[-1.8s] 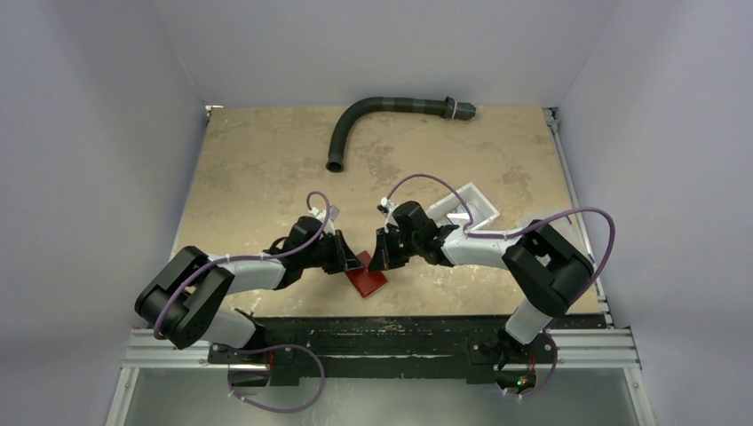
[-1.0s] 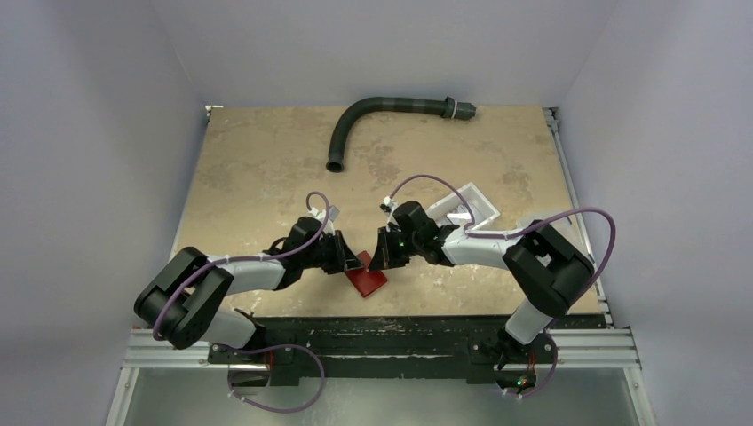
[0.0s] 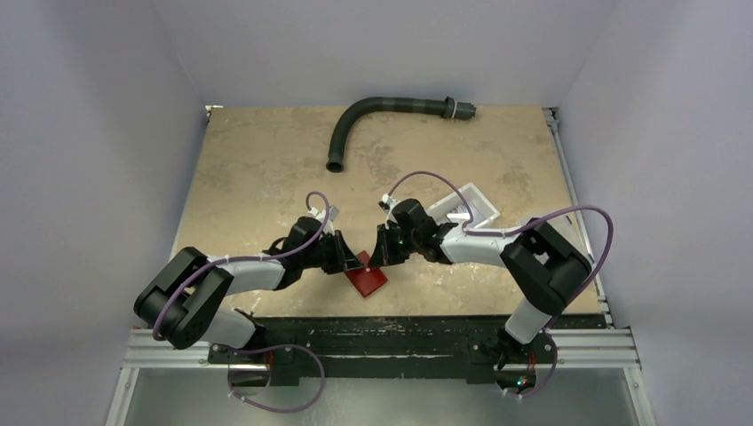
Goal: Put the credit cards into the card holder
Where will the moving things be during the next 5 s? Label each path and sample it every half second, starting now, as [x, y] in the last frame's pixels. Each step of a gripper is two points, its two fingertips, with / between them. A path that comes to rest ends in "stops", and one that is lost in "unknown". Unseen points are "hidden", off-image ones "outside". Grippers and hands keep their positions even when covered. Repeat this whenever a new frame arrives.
robot's left gripper: [362, 264]/[362, 264] [361, 265]/[362, 265] [361, 264]/[362, 264] [353, 257]/[362, 255] [341, 275]/[351, 271] stops

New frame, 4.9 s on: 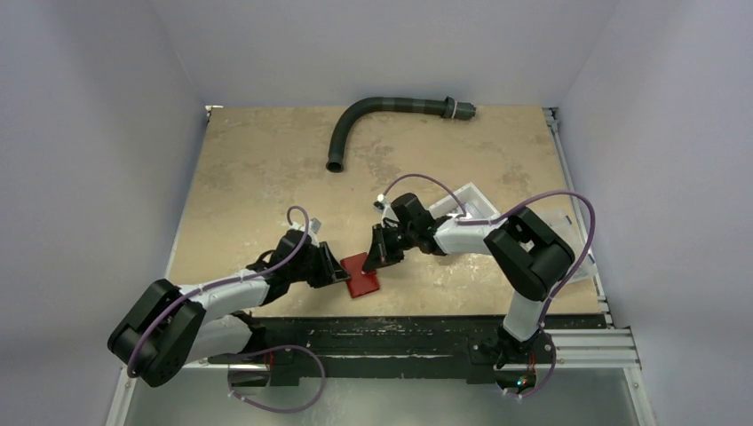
red card holder: [359, 277] [359, 277] [359, 277] [359, 277] [359, 277] [353, 275] [341, 274] [332, 272] [327, 268] [306, 276] [284, 285]
robot's left gripper: [345, 277]/[349, 275] [347, 276]/[349, 275] [347, 276]/[349, 275] [346, 276]/[348, 276] [345, 277]/[346, 276] [331, 258]/[343, 255] [321, 248]/[335, 246] [312, 233]/[326, 232] [283, 226]/[298, 225] [281, 225]/[297, 223] [275, 223]/[292, 221]
robot's right gripper: [364, 269]/[364, 269] [363, 270]/[363, 270] [362, 273]/[362, 273] [363, 276]/[363, 276] [355, 278]/[363, 276] [356, 266]/[374, 259] [371, 281]/[382, 277] [315, 291]/[323, 288] [319, 278]/[342, 270] [330, 267]/[345, 262] [293, 284]/[314, 274]

